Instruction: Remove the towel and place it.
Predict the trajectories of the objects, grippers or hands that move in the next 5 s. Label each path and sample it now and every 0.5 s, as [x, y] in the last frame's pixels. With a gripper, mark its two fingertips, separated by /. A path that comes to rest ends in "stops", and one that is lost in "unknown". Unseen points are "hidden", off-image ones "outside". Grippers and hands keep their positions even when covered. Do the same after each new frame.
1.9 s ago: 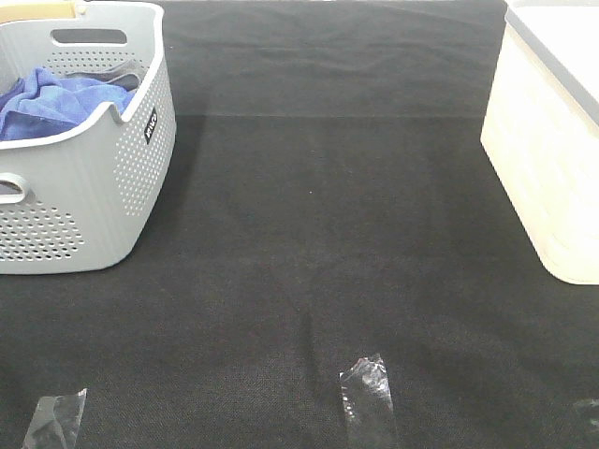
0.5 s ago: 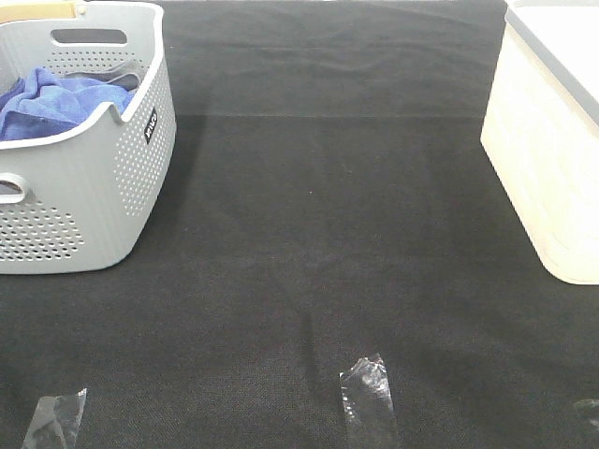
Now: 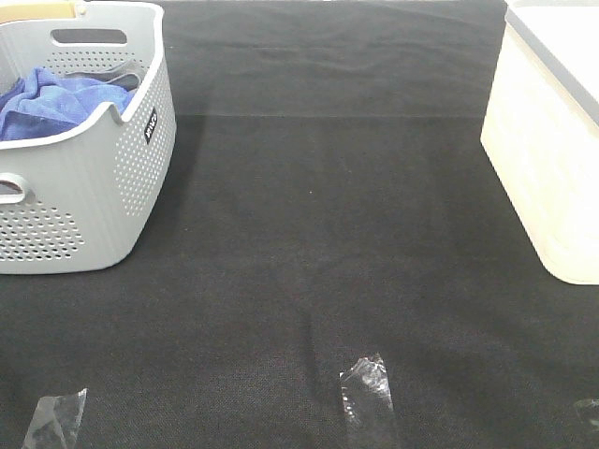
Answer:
left gripper: outside outside outside outside outside outside outside outside [3, 115]/[16, 108] [12, 148]/[38, 143] [18, 159]/[32, 156]

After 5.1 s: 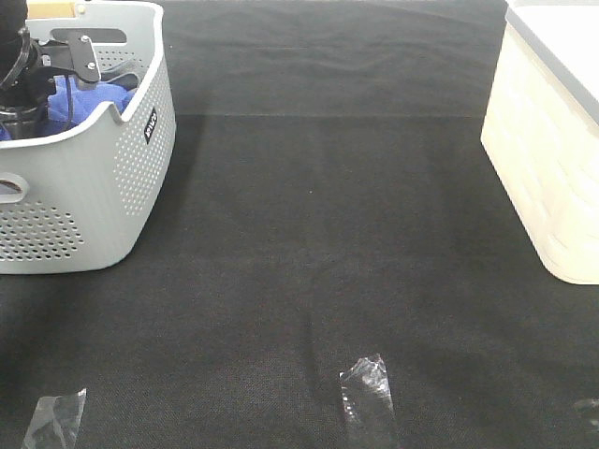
blue towel: [58, 108] [58, 107] [53, 95] [47, 83] [146, 71] [204, 61] [233, 60] [246, 67] [242, 66] [235, 63] [229, 59]
left gripper: [19, 159]/[26, 157] [3, 134]/[10, 133] outside outside outside outside outside outside outside outside outside
right gripper: outside outside outside outside outside [517, 138]/[578, 92] [414, 88]/[451, 49] [354, 60]/[379, 26] [312, 79]/[351, 42] outside outside

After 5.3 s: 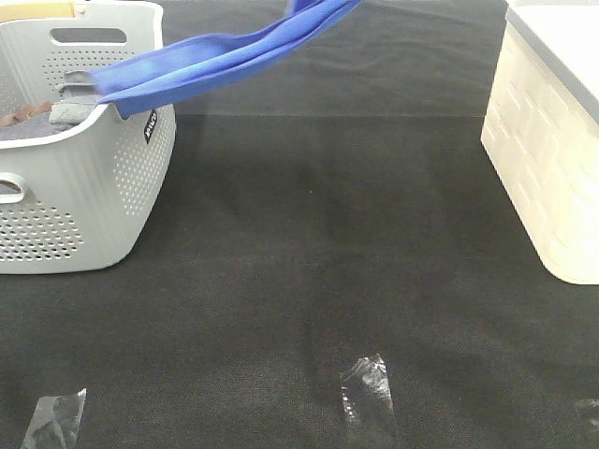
blue towel: [225, 56] [374, 82] [369, 83] [346, 73] [327, 69] [319, 69] [315, 72] [307, 82] [318, 84] [316, 82] [312, 78]

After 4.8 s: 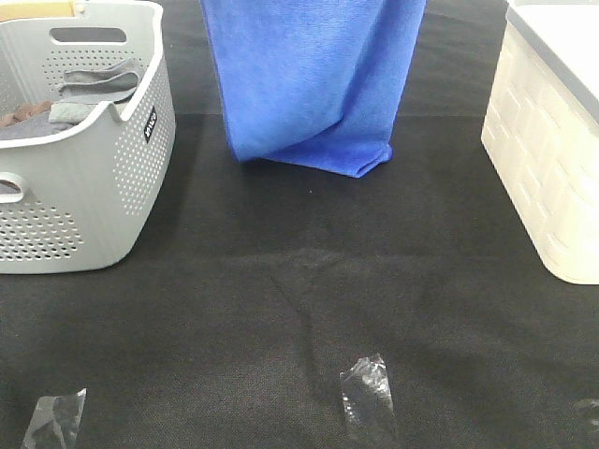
blue towel: [311, 80] [314, 77] [333, 98] [343, 170] [346, 273] [346, 296] [346, 320] [348, 323] stops
left gripper: outside outside outside [114, 211]/[128, 193] [139, 416]/[157, 398] outside outside outside outside outside outside

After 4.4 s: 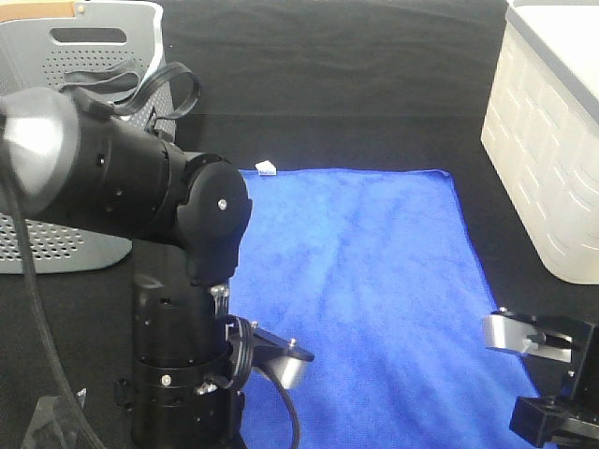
left gripper: outside outside outside outside outside [215, 262]/[282, 303] [239, 164]/[300, 183] [256, 160]/[309, 169] [235, 154]/[291, 156] [208, 150]/[264, 150] [211, 176]/[266, 176]
right gripper: outside outside outside outside outside [524, 241]/[584, 236] [480, 143]/[532, 143] [458, 115]/[505, 117] [428, 90]/[475, 88] [407, 139]/[451, 134] [407, 172]/[446, 166]

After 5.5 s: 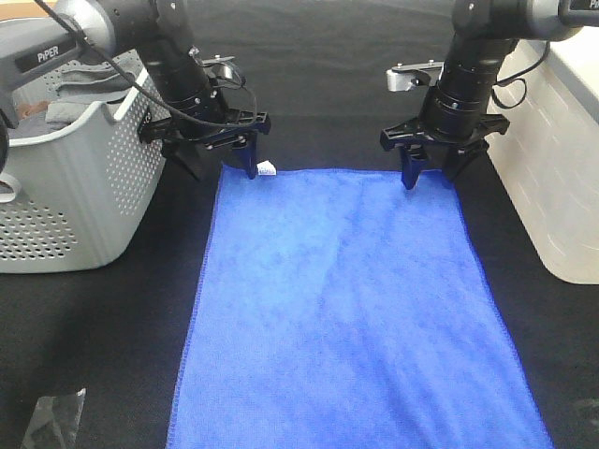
blue towel: [350, 323] [350, 323] [350, 323] [350, 323] [350, 323] [350, 323] [351, 323] [353, 323] [354, 324] [356, 314] [359, 299]
left gripper: [197, 180]/[253, 179] [198, 182]/[253, 181] [199, 184]/[253, 183] [201, 186]/[253, 185] [204, 189]/[255, 187] [211, 188]/[262, 186] [234, 188]/[281, 189] [257, 190]/[280, 194] [265, 191]/[274, 195] [267, 166]/[275, 168] [264, 135]/[272, 138]
right gripper: [409, 188]/[448, 180] [418, 190]/[458, 183] [427, 191]/[467, 187] [436, 192]/[476, 190] [430, 189]/[470, 187] [424, 186]/[464, 185] [410, 185]/[451, 182] [416, 186]/[438, 181] [425, 186]/[434, 181] [422, 149]/[428, 146] [418, 108]/[425, 104]

